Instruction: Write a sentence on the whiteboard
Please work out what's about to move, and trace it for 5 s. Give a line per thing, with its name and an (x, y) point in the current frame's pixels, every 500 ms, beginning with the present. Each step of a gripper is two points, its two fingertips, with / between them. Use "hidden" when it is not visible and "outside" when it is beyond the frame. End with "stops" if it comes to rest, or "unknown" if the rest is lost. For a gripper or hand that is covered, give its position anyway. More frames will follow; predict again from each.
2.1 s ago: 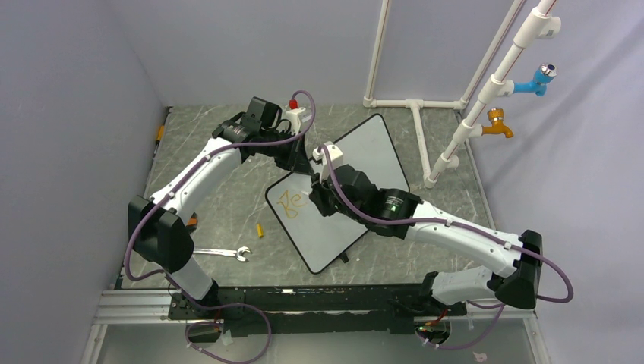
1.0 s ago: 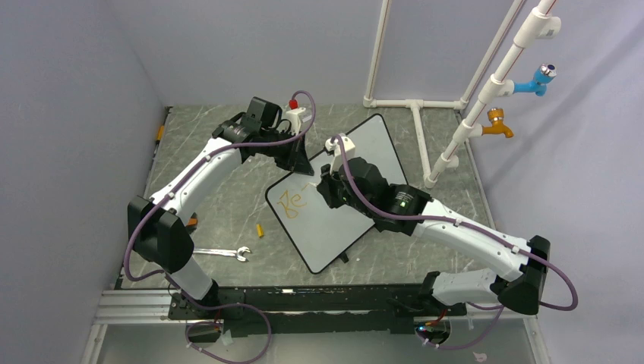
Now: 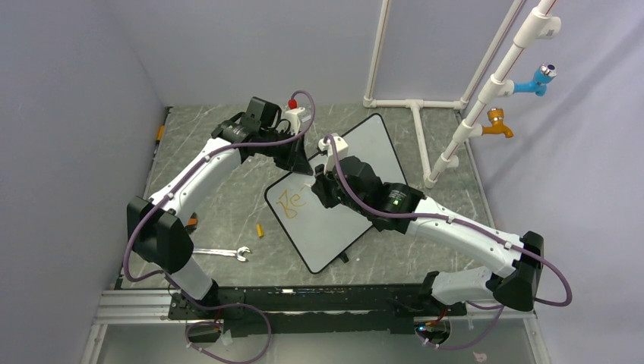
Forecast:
white marker with orange ink: (322, 191) (319, 188) (320, 192) (324, 196) (328, 199) (330, 199) (332, 192) (333, 188) (336, 183) (341, 178) (333, 174)
robot's right gripper: (314, 186)/(316, 185) (311, 183)/(314, 182) (312, 188)/(315, 187) (317, 200)/(319, 198) (320, 203)/(323, 202) (322, 194)/(325, 193) (327, 188)/(329, 186) (325, 185)/(327, 183) (330, 180)/(332, 179) (333, 177)/(335, 176) (325, 170)/(327, 169)

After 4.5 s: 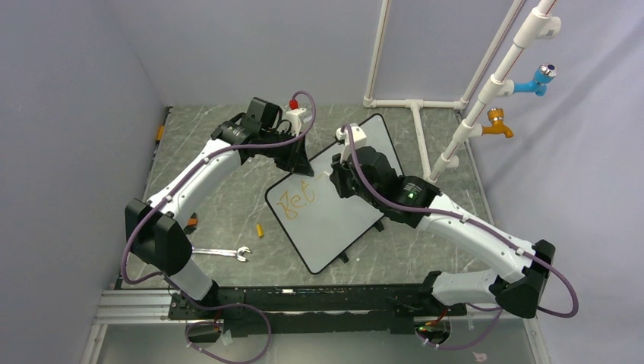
white marker with orange ink: (341, 178) (332, 174) (333, 178) (338, 189) (340, 188) (342, 187) (349, 181) (355, 178) (357, 180) stops
robot's right gripper: (332, 176)/(335, 175) (324, 170)/(327, 169) (325, 173)/(328, 172) (329, 187)/(332, 186) (334, 193)/(337, 192) (334, 186)/(337, 185) (342, 176)/(345, 175) (348, 176)/(350, 175) (350, 177)/(353, 176) stops

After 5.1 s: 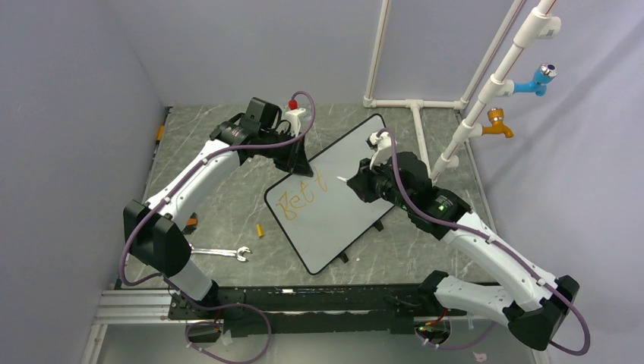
white marker with orange ink: (356, 184) (358, 186) (358, 189) (355, 190) (349, 187) (350, 182) (350, 176) (348, 185) (350, 186) (358, 175) (354, 171)
robot's right gripper: (350, 181)/(352, 180) (351, 181)/(354, 180) (351, 187)/(353, 186) (349, 187)/(351, 186) (342, 184)/(344, 183) (344, 179)/(346, 178) (341, 174)/(343, 173) (336, 179)/(338, 178) (344, 187)/(347, 186) (352, 171)/(355, 170) (346, 169)/(348, 168)

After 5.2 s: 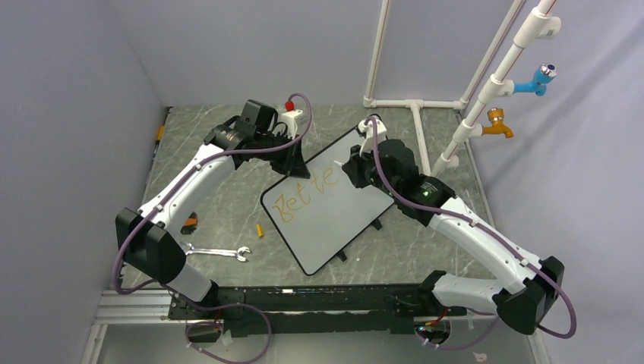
white marker with orange ink: (352, 168) (353, 173) (358, 183) (356, 181) (352, 172) (357, 166) (362, 162) (369, 169) (361, 188) (341, 216) (329, 230)
robot's right gripper: (345, 166)/(347, 165) (346, 171)/(348, 170) (350, 181)/(353, 180) (348, 179)/(351, 178) (345, 170)/(347, 168) (346, 162)/(349, 161) (357, 155)/(360, 154) (364, 166)/(367, 165) (356, 185)/(358, 184) (332, 216)/(334, 214) (322, 229)/(324, 227)

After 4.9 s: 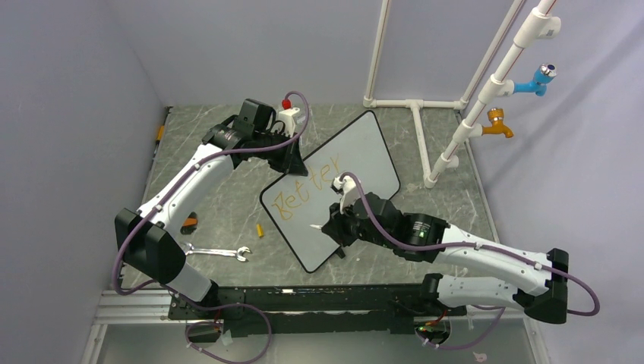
white marker with orange ink: (330, 229) (324, 232) (318, 234) (311, 237) (312, 245) (313, 243) (311, 233) (310, 233) (310, 236) (310, 240) (312, 243)
robot's right gripper: (323, 227)/(326, 226) (313, 241)/(315, 239) (311, 231)/(314, 230) (304, 233)/(307, 231) (303, 242)/(305, 240) (308, 240)/(310, 239) (301, 223)/(304, 221) (303, 226)/(305, 224) (308, 236)/(310, 234) (306, 241)/(308, 239) (309, 242)/(311, 241)

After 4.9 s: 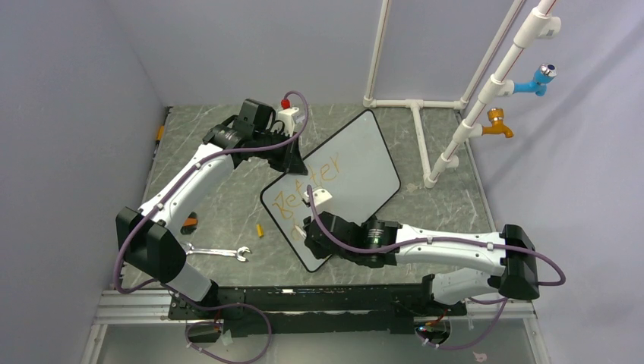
white marker with orange ink: (311, 241) (314, 247) (318, 246) (328, 229) (336, 223) (341, 224) (345, 219) (339, 214) (335, 212) (335, 209) (336, 206)
robot's left gripper: (305, 171)/(305, 171) (305, 171)/(305, 171) (305, 171)/(305, 171) (304, 171)/(305, 172) (296, 169)/(300, 171) (285, 167)/(295, 172) (280, 153)/(296, 163) (291, 170)/(300, 191) (314, 189)/(316, 209) (316, 209)/(316, 209) (320, 206)/(320, 206)
robot's right gripper: (307, 241)/(309, 239) (310, 247)/(312, 245) (313, 246)/(316, 244) (322, 225)/(325, 224) (338, 224)/(340, 223) (341, 223)/(343, 222) (342, 221)/(344, 220) (333, 208)/(335, 206) (322, 217)/(323, 216) (322, 212)/(324, 210) (322, 204)/(325, 201)

